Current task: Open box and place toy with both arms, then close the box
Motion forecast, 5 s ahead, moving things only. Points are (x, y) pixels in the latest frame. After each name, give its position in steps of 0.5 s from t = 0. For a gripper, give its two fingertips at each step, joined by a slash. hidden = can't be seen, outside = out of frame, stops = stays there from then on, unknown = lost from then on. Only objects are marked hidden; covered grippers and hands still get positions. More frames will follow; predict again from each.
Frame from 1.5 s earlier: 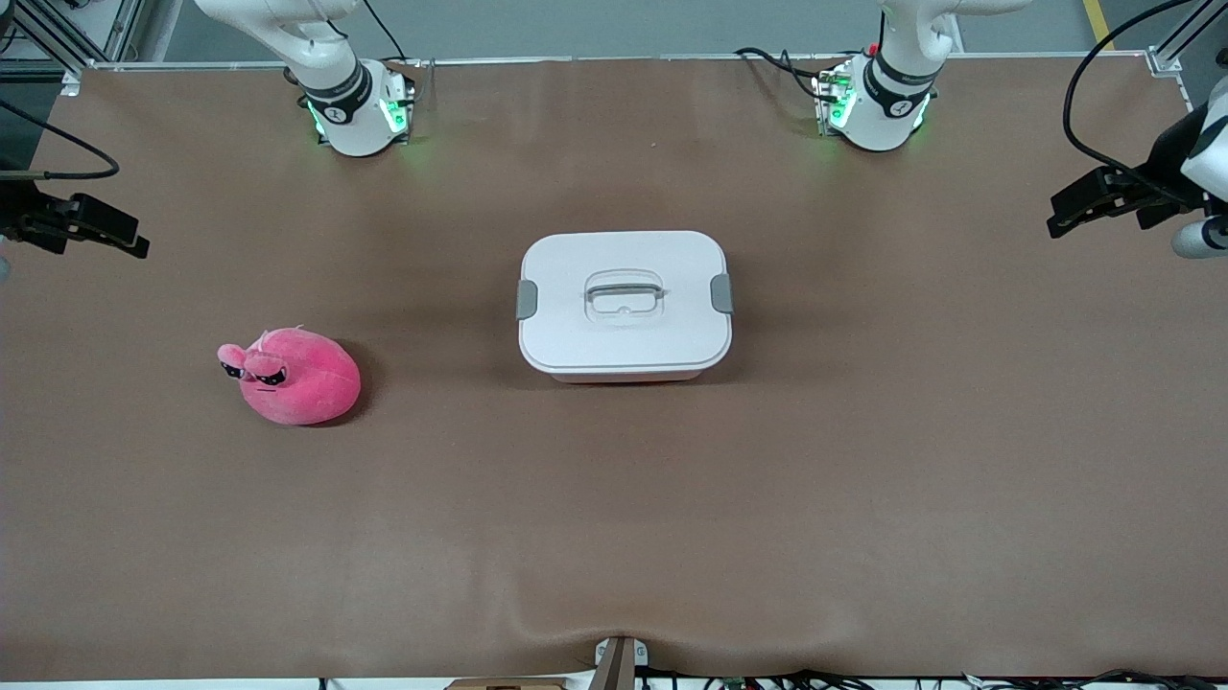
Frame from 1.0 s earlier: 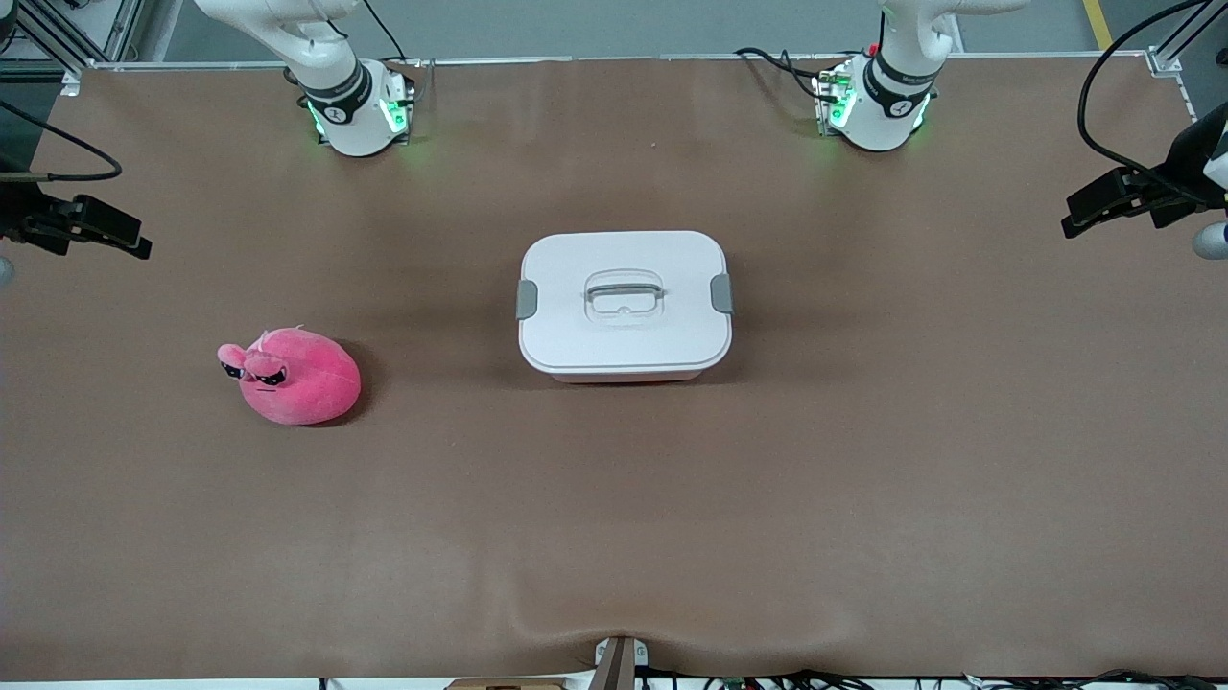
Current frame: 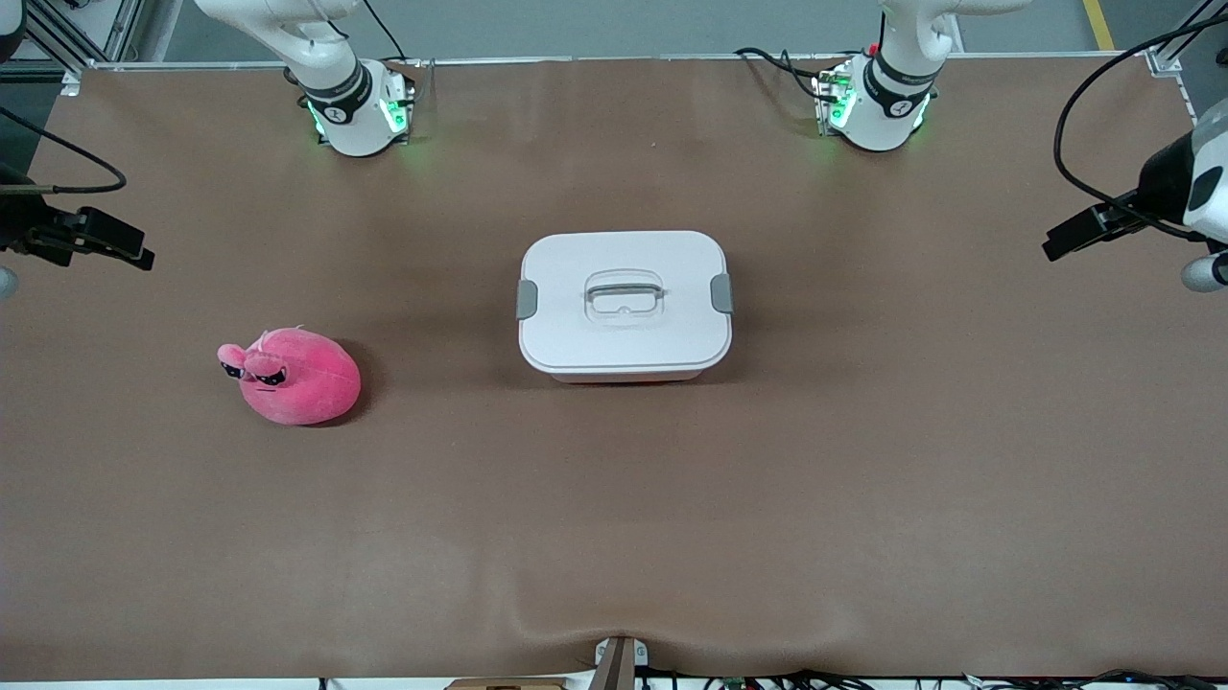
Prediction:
pink plush toy: (294, 376) (294, 376) (294, 376) (294, 376) (294, 376) (294, 376) (294, 376) (294, 380) (289, 392) (280, 421) (273, 442)
robot's left gripper: (1049, 254)/(1122, 228) (990, 268)/(1056, 232) (950, 274)/(1006, 231) (891, 277)/(937, 225) (820, 296)/(855, 238) (753, 294)/(780, 235) (707, 308)/(726, 249) (660, 312)/(670, 254) (638, 314)/(642, 258) (622, 318)/(626, 264) (622, 312)/(626, 261)
robot's right gripper: (73, 259)/(149, 262) (70, 259)/(146, 263) (91, 281)/(165, 285) (149, 314)/(218, 315) (197, 351)/(263, 339) (228, 389)/(285, 363) (242, 380)/(294, 355) (267, 367)/(287, 357) (263, 377)/(271, 371) (240, 409)/(246, 400) (251, 427)/(254, 417)

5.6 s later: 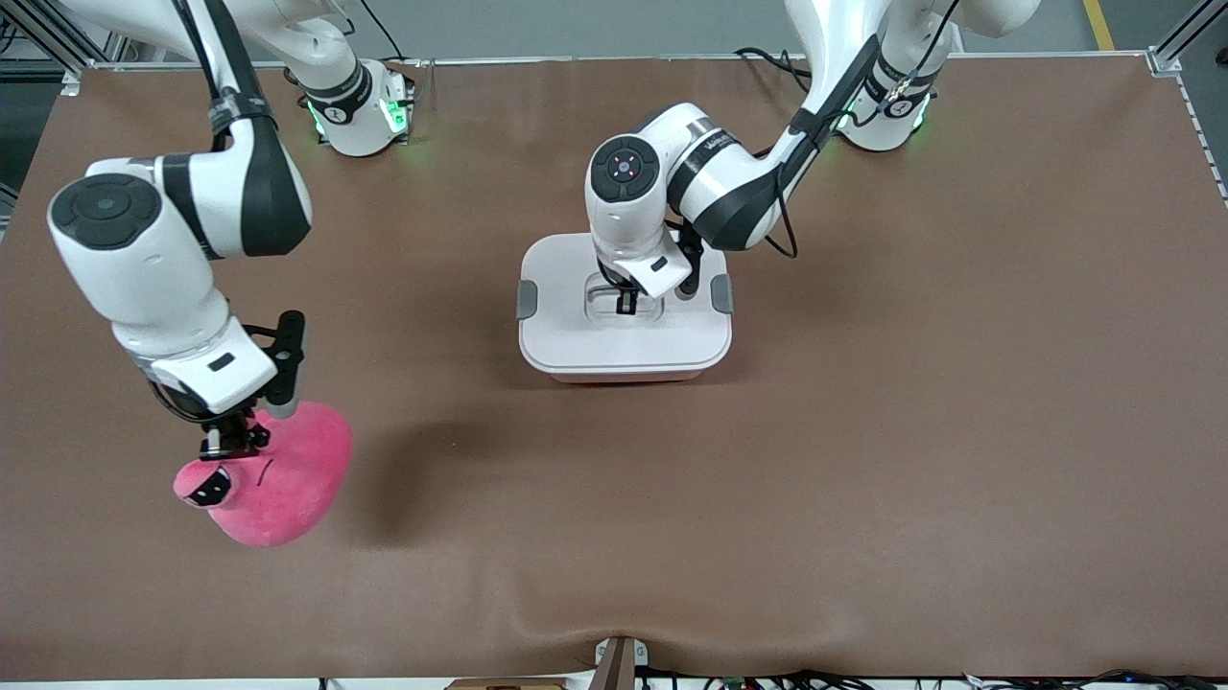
pink plush toy: (271, 473) (290, 472) (309, 470) (323, 464) (313, 458) (302, 448) (310, 443) (337, 425) (396, 379) (454, 334) (502, 293)
white box lid with grey handle: (624, 301) (623, 298) (622, 295) (637, 294) (674, 306) (740, 328) (804, 343) (854, 346) (877, 349) (900, 352) (912, 354)
robot's left gripper: (629, 301)/(630, 283) (627, 293)/(627, 289) (626, 290)/(626, 286) (634, 279)/(634, 275) (679, 300)/(679, 296) (746, 324)/(746, 320) (810, 335)/(809, 331) (863, 339)/(863, 335) (914, 347)/(913, 343) (913, 345)/(913, 341) (923, 346)/(923, 342)
robot's right gripper: (248, 456)/(250, 446) (273, 458)/(272, 448) (289, 454)/(287, 444) (303, 445)/(301, 436) (293, 438)/(291, 429) (282, 427)/(280, 418) (287, 423)/(285, 414) (306, 411)/(303, 402) (345, 387)/(341, 379) (447, 312)/(441, 305) (509, 256)/(502, 249)

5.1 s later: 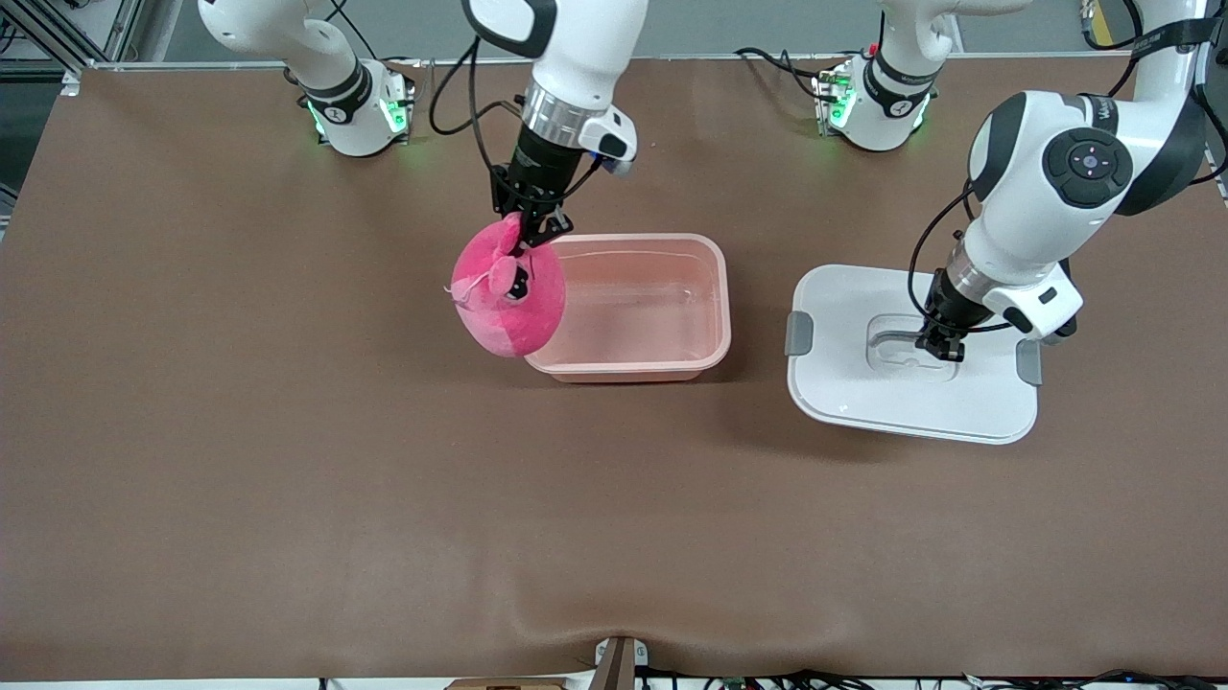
pink plush toy: (509, 288) (532, 278) (553, 285) (577, 293) (604, 301) (631, 309) (643, 312) (643, 312) (643, 312) hidden hidden
white box lid with grey handle: (913, 355) (911, 355) (911, 355) (901, 353) (884, 352) (867, 350) (834, 345) (791, 338) (741, 331) (701, 319) (668, 306)
robot's left gripper: (923, 346)/(923, 342) (922, 346)/(921, 342) (921, 346)/(921, 342) (921, 346)/(921, 342) (921, 347)/(920, 343) (888, 342)/(888, 338) (847, 334)/(846, 330) (801, 328)/(801, 324) (753, 323)/(753, 319) (710, 312)/(710, 308) (673, 300)/(673, 296)
robot's right gripper: (515, 255)/(508, 249) (545, 249)/(539, 243) (569, 265)/(544, 238) (580, 255)/(546, 210) (434, 348)/(438, 288) (255, 396)/(297, 335) (119, 389)/(184, 335) (60, 356)/(135, 319) (98, 307)/(173, 289) (106, 274)/(177, 272) (95, 251)/(165, 253)

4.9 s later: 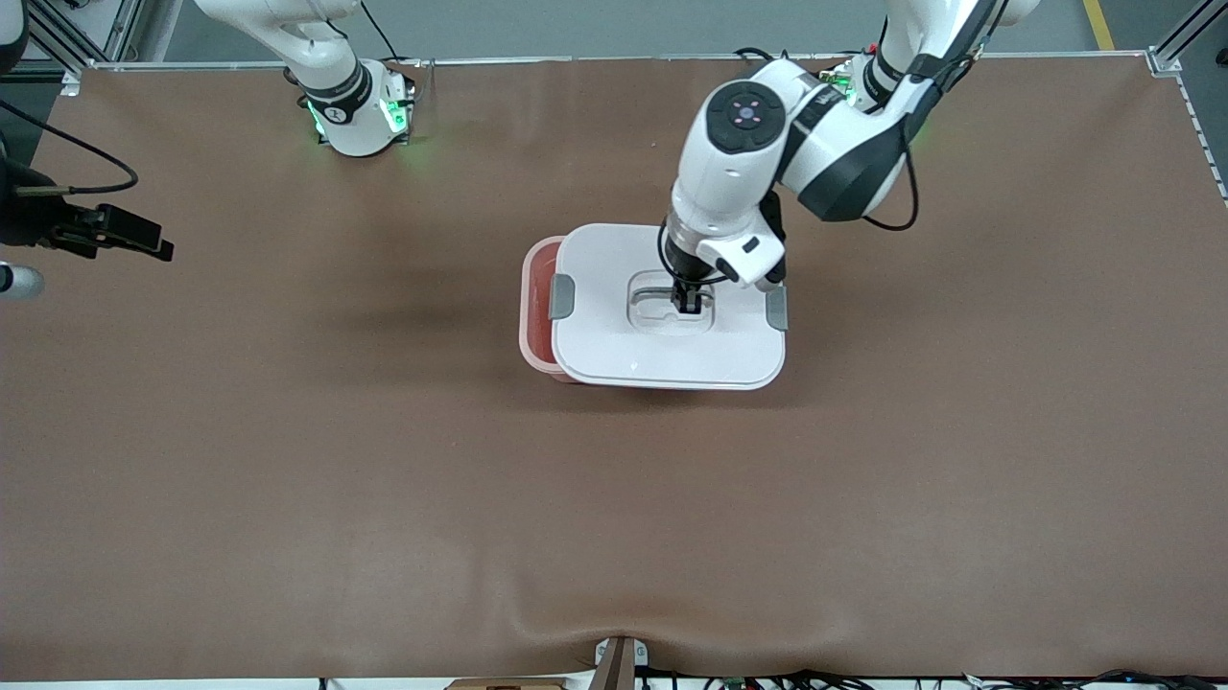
white box lid with grey handle: (670, 307) (653, 303) (637, 300) (630, 300) stops
robot's left gripper: (677, 300)/(677, 296) (647, 294)/(647, 290) (639, 292)/(639, 289) (634, 291)/(634, 287) (629, 291)/(629, 287) (625, 294)/(625, 290) (628, 297)/(628, 294) (628, 306)/(627, 290) (636, 316)/(639, 264) (687, 346)/(698, 290) (739, 366)/(758, 309)
robot's right gripper: (99, 251)/(169, 253) (66, 250)/(140, 254) stops

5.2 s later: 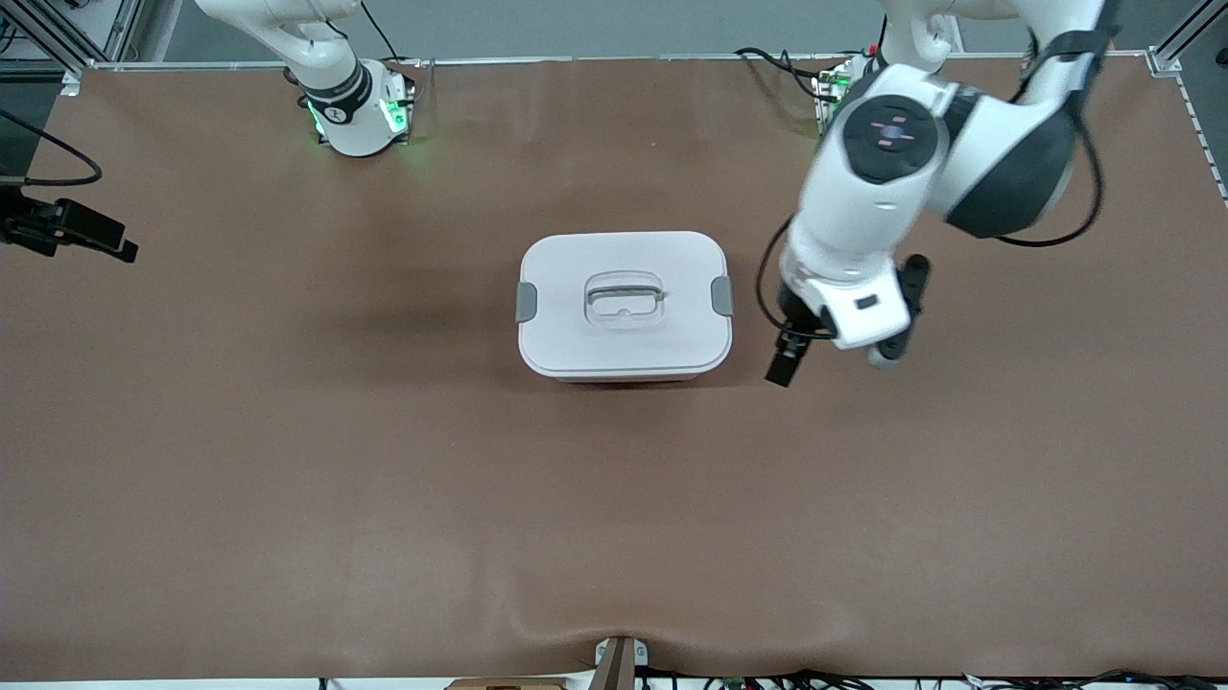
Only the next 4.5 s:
robot's left gripper: (776, 376)/(799, 318) (856, 378)/(893, 326) (907, 357)/(958, 315) (963, 313)/(1028, 283) (1012, 262)/(1086, 240) (1055, 215)/(1134, 197) (1064, 193)/(1145, 175) (1075, 217)/(1158, 206) (1064, 223)/(1143, 209) (1061, 225)/(1139, 211)

